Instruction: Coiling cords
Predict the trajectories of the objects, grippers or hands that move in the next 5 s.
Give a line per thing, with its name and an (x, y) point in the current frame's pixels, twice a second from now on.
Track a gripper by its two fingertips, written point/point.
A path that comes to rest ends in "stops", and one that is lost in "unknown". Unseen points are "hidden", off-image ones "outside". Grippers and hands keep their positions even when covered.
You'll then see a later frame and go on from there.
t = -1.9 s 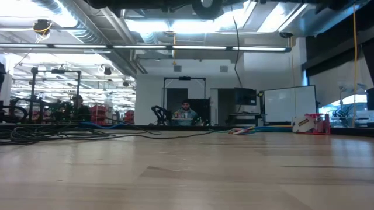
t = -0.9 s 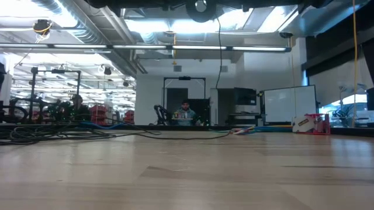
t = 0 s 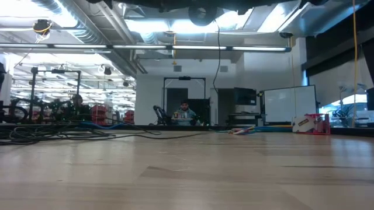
black cord spool: (202, 12) (213, 9) (214, 10) (213, 14) (211, 17) (210, 23) (209, 34) (204, 39) (202, 38) (202, 34) (201, 28)
long black cord: (81, 133) (79, 133) (79, 133) (77, 133) (74, 132) stops
robot's left gripper: (194, 5)/(195, 4) (191, 35)/(195, 33) (212, 61)/(217, 62) (209, 70)/(210, 71) (193, 64)/(193, 64) (171, 54)/(171, 54) (175, 30)/(175, 30) (177, 19)/(177, 19) (189, 7)/(189, 7) (209, 14)/(209, 14) (216, 32)/(216, 32)
robot's right gripper: (209, 3)/(209, 3) outside (219, 1)/(219, 1) outside (217, 8)/(217, 8) (216, 12)/(216, 12) (215, 27)/(215, 27) (211, 33)/(211, 33) (212, 34)/(212, 34) (210, 28)/(210, 28) (209, 24)/(209, 23)

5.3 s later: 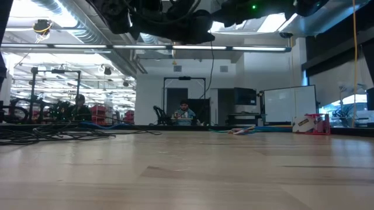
black cord spool: (200, 23) (200, 18) (200, 14) (200, 10) (200, 9) (200, 8) (200, 8) (200, 8) (200, 12) (202, 27) (202, 34)
robot's left gripper: (215, 39)/(215, 39) (211, 44)/(211, 44) (208, 34)/(208, 34) (207, 40)/(207, 40) (205, 45)/(207, 45) (202, 43)/(205, 43) (200, 46)/(202, 47) (200, 48)/(202, 49) (198, 54)/(198, 54) (183, 47)/(183, 47) (184, 27)/(184, 27)
robot's right gripper: (208, 17)/(208, 17) (208, 11)/(208, 11) (206, 3)/(206, 3) (209, 0)/(209, 0) outside (209, 1)/(210, 1) (209, 2)/(209, 2) (209, 2)/(209, 2) (208, 4)/(208, 4) (209, 20)/(209, 20) (210, 29)/(210, 29)

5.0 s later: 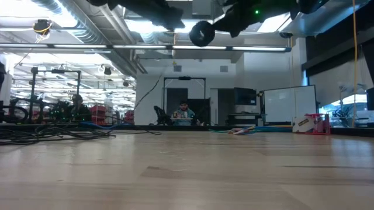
black cord spool: (202, 34) (203, 38) (203, 38) (203, 38) (203, 38) (203, 38) (203, 38) (201, 37) (200, 31) (193, 20) (199, 12)
robot's left gripper: (184, 27)/(184, 27) (190, 27)/(190, 27) (184, 62)/(187, 62) (203, 100)/(208, 100) (212, 103)/(216, 102) (211, 106)/(216, 106) (202, 104)/(203, 105) (179, 77)/(179, 77) (206, 72)/(206, 72) (217, 78)/(217, 78) (207, 94)/(207, 94)
robot's right gripper: (210, 29)/(210, 29) (211, 33)/(211, 32) (210, 32)/(211, 31) (211, 32)/(211, 32) (211, 32)/(211, 32) (211, 32)/(211, 32) (211, 32)/(211, 32) (208, 31)/(208, 31) (207, 26)/(207, 25) (202, 16)/(202, 16) (208, 8)/(208, 8)

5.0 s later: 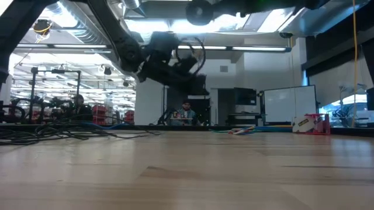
black cord spool: (199, 12) (221, 38) (223, 42) (225, 46) (226, 48) (227, 50) (227, 52) (226, 53) (225, 54) (223, 56) (213, 61)
long black cord: (75, 133) (76, 133) (76, 133) (77, 133) (79, 133) (82, 134) (88, 134) (104, 133) (120, 132) (123, 132) (123, 132)
robot's left gripper: (207, 94)/(207, 94) (195, 91)/(195, 91) (188, 92)/(188, 92) (180, 95)/(181, 95) (167, 74)/(169, 73) (36, 112)/(32, 110) (32, 140)/(29, 141) (128, 111)/(133, 116) (144, 70)/(149, 70) (174, 63)/(178, 62) (193, 55)/(196, 55)
robot's right gripper: (208, 8)/(208, 8) (228, 32)/(228, 31) (230, 36)/(230, 36) (230, 39)/(230, 39) (234, 46)/(234, 46) (235, 48)/(235, 48) (233, 44)/(233, 44) (233, 44)/(233, 44) (231, 48)/(231, 47) (229, 48)/(229, 48) (218, 53)/(218, 53)

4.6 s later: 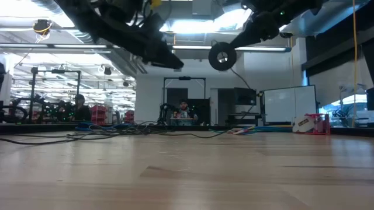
black cord spool: (223, 57) (211, 62) (207, 62) (205, 58) (203, 49) (202, 40) (202, 37) (203, 35) (203, 37) (206, 32) (211, 21)
robot's left gripper: (180, 67)/(183, 66) (193, 54)/(196, 54) (193, 56)/(195, 56) (195, 56)/(195, 56) (195, 57)/(195, 57) (195, 44)/(195, 44) (196, 31)/(196, 31) (196, 30)/(196, 30) (196, 31)/(197, 31) (200, 27)/(200, 27) (208, 7)/(208, 7)
robot's right gripper: (227, 49)/(227, 49) (216, 55)/(216, 55) (213, 54)/(213, 54) (208, 54)/(208, 54) (207, 54)/(207, 54) (220, 30)/(218, 31) (220, 47)/(222, 47) (204, 48)/(207, 49) (209, 48)/(209, 48) (233, 35)/(234, 35) (219, 50)/(219, 49)

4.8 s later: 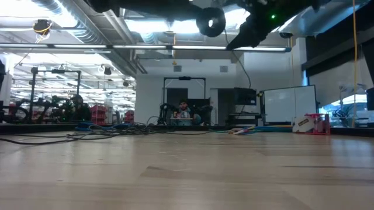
black cord spool: (211, 22) (212, 19) (213, 17) (213, 18) (215, 17) (213, 17) (210, 15) (210, 14) (210, 17) (212, 21) (217, 22)
robot's left gripper: (206, 12)/(206, 12) (208, 7)/(208, 7) (208, 8)/(208, 8) (208, 9)/(208, 9) (211, 6)/(211, 6) (211, 6)/(211, 6) (211, 3)/(211, 3) (211, 1)/(211, 1) (210, 2)/(212, 2) (200, 12)/(206, 12) (193, 14)/(199, 16)
robot's right gripper: (227, 49)/(227, 49) (211, 45)/(212, 45) (230, 37)/(231, 37) (234, 9)/(232, 11) (223, 8)/(222, 9) (217, 13)/(217, 13) (216, 9)/(216, 9) (215, 9)/(215, 9) (216, 11)/(216, 11) (220, 15)/(220, 15) (224, 16)/(224, 16)

